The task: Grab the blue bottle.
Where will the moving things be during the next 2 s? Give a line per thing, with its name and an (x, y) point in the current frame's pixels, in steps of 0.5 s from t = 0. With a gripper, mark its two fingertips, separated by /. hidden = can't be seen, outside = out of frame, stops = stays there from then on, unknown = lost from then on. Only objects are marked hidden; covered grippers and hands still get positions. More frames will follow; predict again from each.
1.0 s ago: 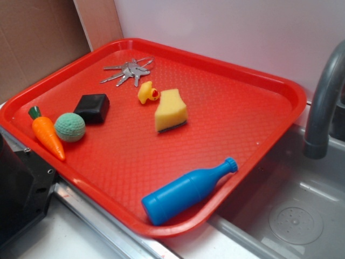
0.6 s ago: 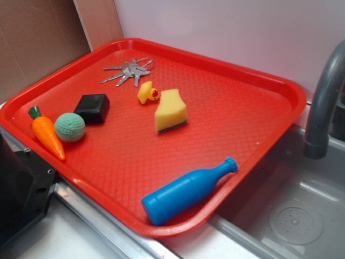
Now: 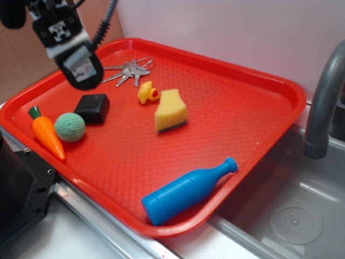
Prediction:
blue plastic bottle: (186, 192) (186, 192) (184, 189) (176, 179) (142, 144)
robot's right gripper: (91, 64)/(104, 84) (132, 104)/(150, 132) (167, 170)/(185, 208) (165, 183)/(179, 210) (133, 153)/(146, 178)

